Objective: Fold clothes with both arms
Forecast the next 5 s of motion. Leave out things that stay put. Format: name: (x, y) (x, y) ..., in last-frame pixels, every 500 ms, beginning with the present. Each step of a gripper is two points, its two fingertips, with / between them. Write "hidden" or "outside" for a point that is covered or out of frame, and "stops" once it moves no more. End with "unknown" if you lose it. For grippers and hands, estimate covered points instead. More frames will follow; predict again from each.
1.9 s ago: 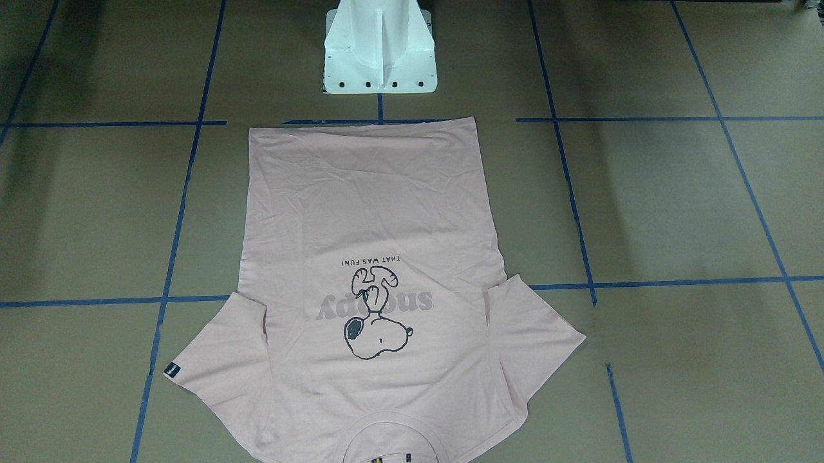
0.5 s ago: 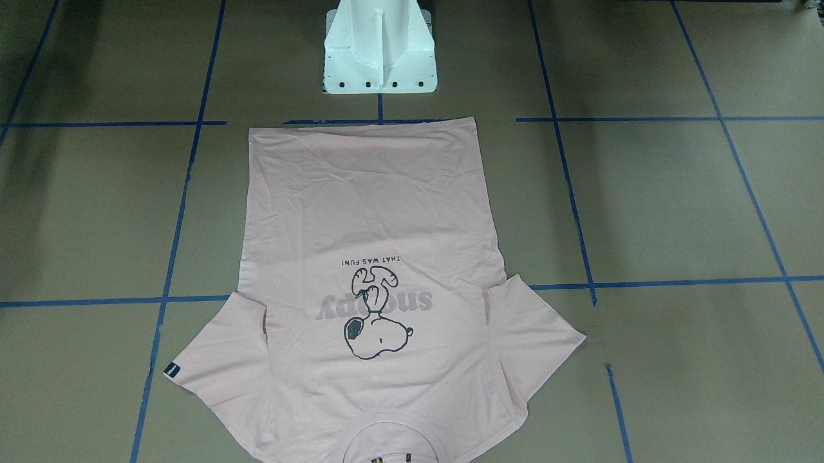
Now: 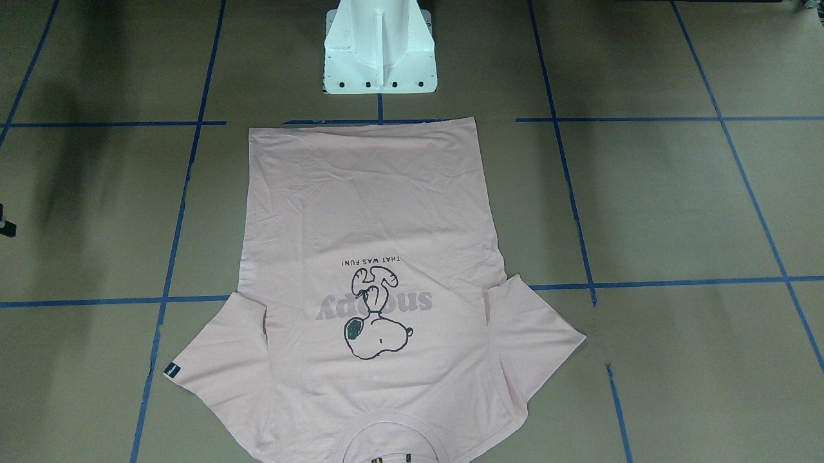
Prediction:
robot's left gripper: outside outside outside stops
robot's right gripper: (36, 247)/outside (136, 319)/(83, 324) (192, 366)/(147, 365) (184, 376)/(145, 374) (185, 373)/(157, 371) (179, 375)/(155, 373) (167, 375)/(166, 375) (171, 376)/(171, 376) (178, 377)/(161, 376) (183, 377)/(152, 374) (174, 377)/(160, 375)

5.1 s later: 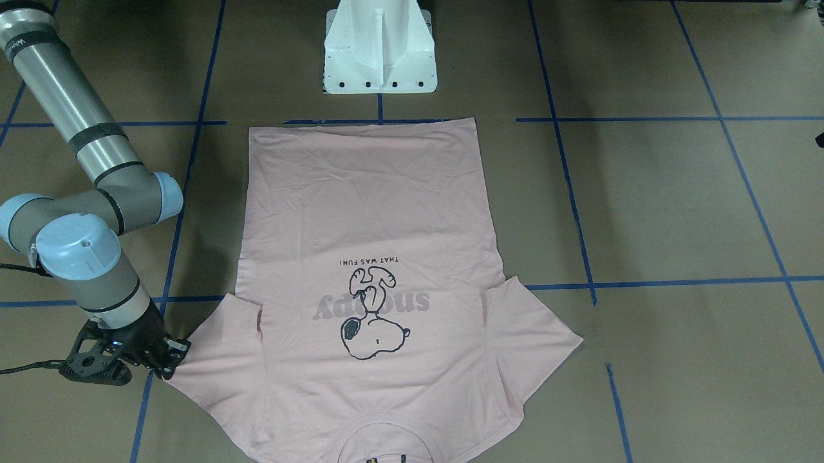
robot's left gripper: outside/(820, 147) outside/(820, 146) outside/(819, 146) outside/(819, 146) outside/(810, 161) (732, 240)/(689, 234) (618, 296)/(575, 299) (603, 327)/(565, 330) (595, 335)/(564, 338) (592, 340)/(566, 343) (586, 341)/(567, 343)
robot's right gripper: (171, 376)/(165, 376) (186, 379)/(185, 379) (266, 369)/(265, 369) (300, 358)/(299, 357) (313, 360)/(292, 358) (315, 329)/(265, 328) (266, 306)/(218, 306) (237, 304)/(188, 302) (232, 295)/(186, 293) stops

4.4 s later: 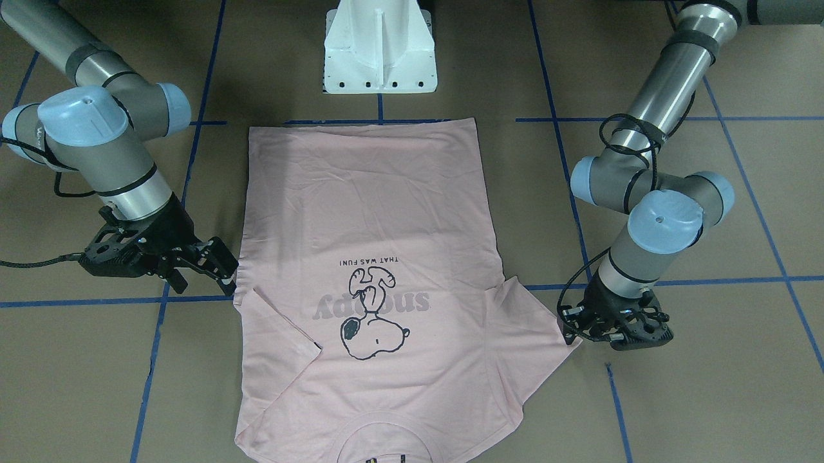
robot's left gripper: (593, 340)/(566, 342) (587, 341)/(567, 343) (584, 341)/(568, 343) (570, 337)/(570, 337) (519, 296)/(518, 296) (465, 314)/(465, 314) (457, 334)/(457, 335) (446, 334)/(445, 334) (457, 317)/(431, 324) (480, 264)/(448, 266) (489, 253)/(458, 255)
robot's right gripper: (232, 294)/(186, 291) (231, 293)/(186, 291) (231, 293)/(186, 291) (231, 293)/(185, 291) (231, 288)/(185, 286) (222, 293)/(177, 291) (222, 294)/(176, 291) (223, 294)/(177, 291) (239, 289)/(193, 287) (287, 234)/(247, 233) (269, 162)/(235, 155)

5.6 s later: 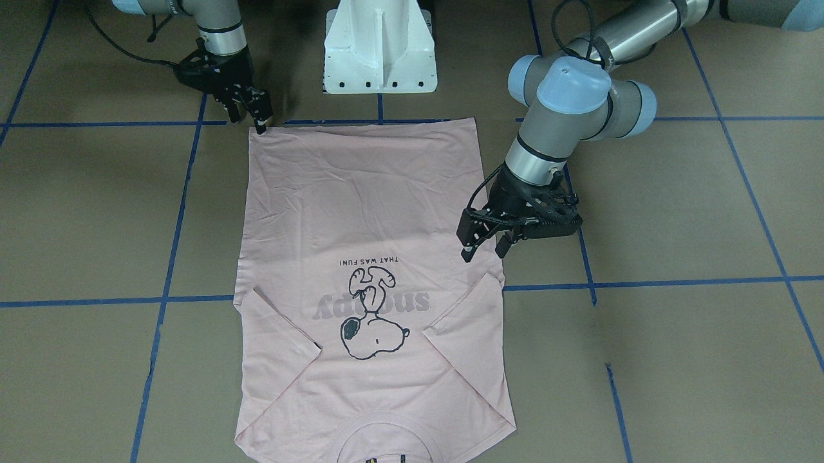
robot's left gripper: (497, 257)/(465, 261) (501, 258)/(470, 262) (503, 258)/(472, 262) (505, 259)/(473, 263) (500, 251)/(468, 255) (467, 166)/(438, 172) (477, 117)/(456, 126) (482, 116)/(461, 125) (482, 118)/(461, 127) (479, 121)/(464, 127) (463, 121)/(463, 121)
robot's right gripper: (262, 133)/(237, 122) (257, 134)/(237, 124) (264, 133)/(245, 124) (256, 131)/(254, 130) stops

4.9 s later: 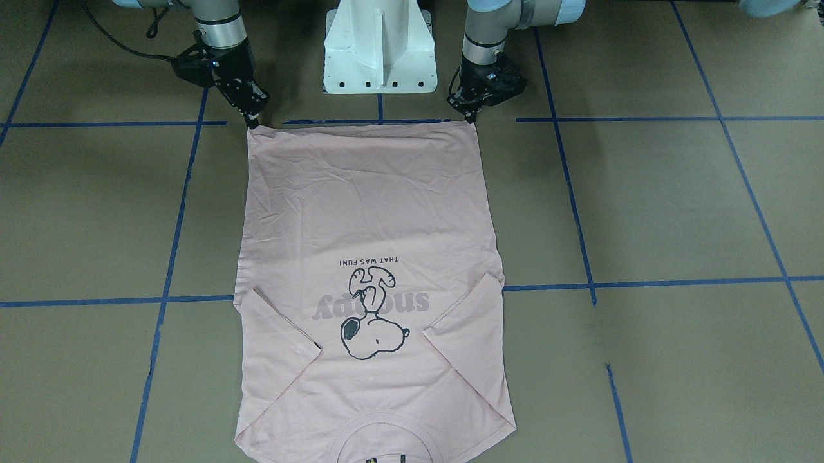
pink Snoopy T-shirt: (369, 302) (368, 299) (369, 298) (371, 298) (372, 297) (370, 309) (370, 315) (371, 319) stops
robot's left gripper: (464, 122)/(464, 122) (461, 109)/(461, 109) (472, 76)/(472, 76) (475, 76)/(474, 76) (500, 173)/(500, 173) (510, 255)/(510, 255) (517, 309)/(516, 310) (518, 334)/(518, 334) (519, 342)/(518, 342) stops
robot's right gripper: (253, 128)/(253, 128) (254, 116)/(253, 116) (248, 87)/(248, 87) (238, 99)/(238, 99) (240, 198)/(240, 198) (218, 296)/(218, 296) (217, 348)/(216, 348) (227, 363)/(226, 363) (229, 374)/(228, 374) (229, 388)/(229, 388) (236, 392)/(228, 388)

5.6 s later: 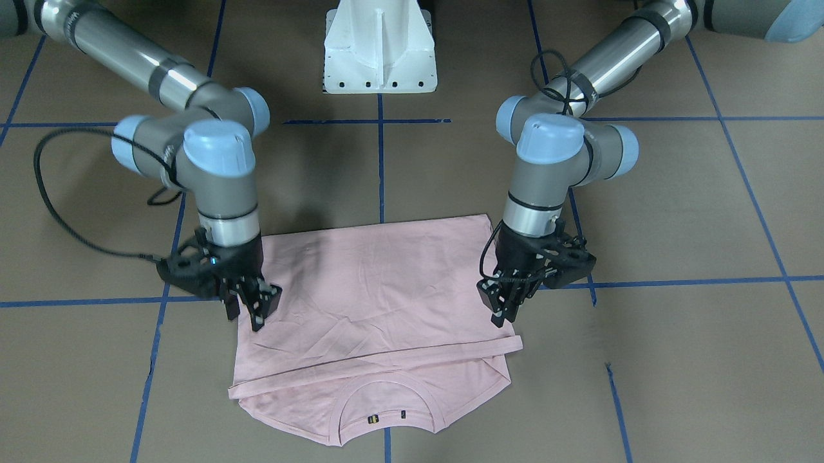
pink Snoopy T-shirt: (372, 325) (372, 325) (372, 325) (372, 325) (371, 324) (366, 318) (355, 298) (326, 229) (314, 201) stops
robot's left gripper: (508, 324)/(497, 329) (499, 308)/(489, 312) (498, 306)/(487, 310) (498, 305)/(486, 309) (498, 305)/(486, 309) (498, 304)/(486, 309) (494, 300)/(481, 305) (483, 283)/(471, 286) (479, 256)/(466, 260) (470, 209)/(452, 217) (462, 189)/(443, 199)
robot's right gripper: (258, 333)/(235, 322) (248, 255)/(228, 246) (251, 251)/(229, 239) (252, 256)/(230, 244) (249, 257)/(229, 245) (238, 250)/(237, 250) (234, 205)/(234, 205) (269, 102)/(269, 102) (283, 65)/(272, 61) (275, 104)/(244, 93) (267, 134)/(235, 123)

